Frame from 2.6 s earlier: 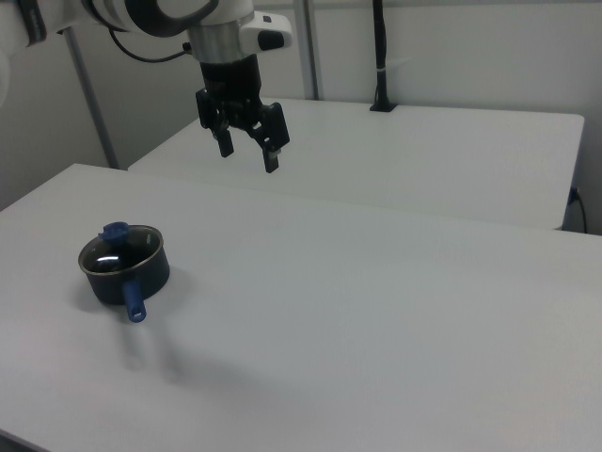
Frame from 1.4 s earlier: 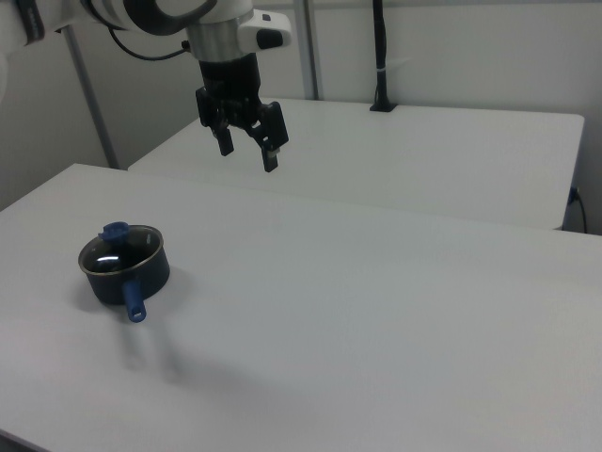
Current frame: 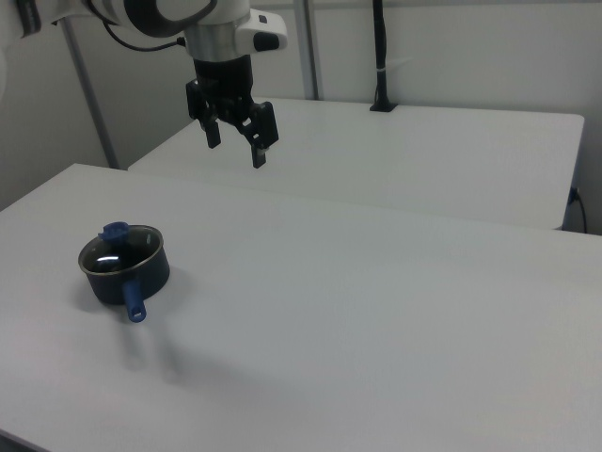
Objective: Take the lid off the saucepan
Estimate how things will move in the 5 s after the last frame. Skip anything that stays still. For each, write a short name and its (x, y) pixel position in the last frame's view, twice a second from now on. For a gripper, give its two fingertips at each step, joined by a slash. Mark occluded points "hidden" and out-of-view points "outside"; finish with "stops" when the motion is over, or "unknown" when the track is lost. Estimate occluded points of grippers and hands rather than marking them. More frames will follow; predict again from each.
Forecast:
gripper: (259, 165)/(218, 147) (256, 161)/(216, 142) (256, 160)/(216, 141) (250, 159)/(210, 140) (250, 159)/(209, 140) (250, 159)/(209, 140) (250, 159)/(209, 140) (223, 166)/(180, 147) (189, 173)/(145, 160) (169, 165)/(130, 155) (140, 189)/(103, 183)

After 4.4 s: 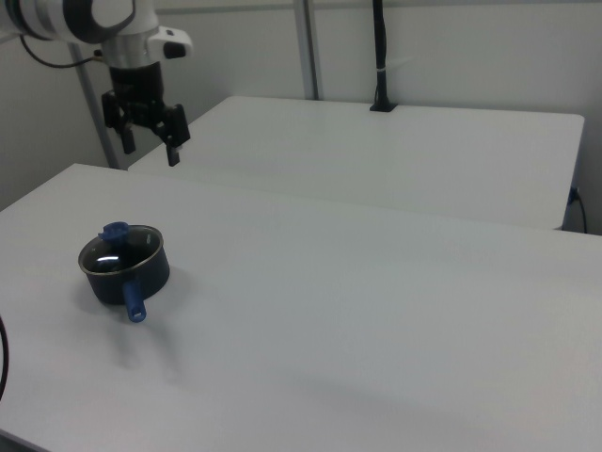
glass lid with blue knob: (120, 249) (120, 249) (120, 249) (120, 249) (120, 249) (121, 249) (121, 248) (121, 246) (125, 242) (147, 234) (178, 233)
gripper: (174, 164)/(134, 154) (142, 186)/(106, 178) (147, 208)/(109, 207) (135, 219)/(95, 221) (134, 226)/(96, 229) (138, 235)/(102, 238) (135, 238)/(107, 241) (133, 236)/(107, 239) (130, 229)/(104, 232) (134, 210)/(108, 211) (193, 219)/(167, 220)

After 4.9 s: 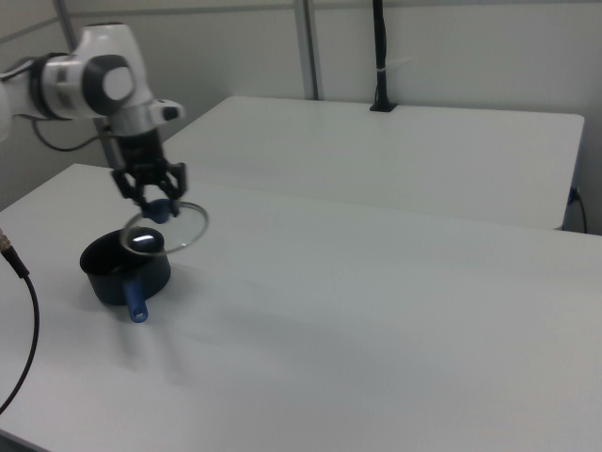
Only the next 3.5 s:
glass lid with blue knob: (164, 228) (220, 249) (241, 271) (246, 282) (248, 288) stops
gripper: (176, 216)/(150, 217) (236, 237)/(210, 236) (253, 263)/(229, 261) (260, 273)/(236, 272) (260, 277)/(235, 275) (264, 269)/(229, 266) (246, 222)/(209, 216) (236, 201)/(199, 190)

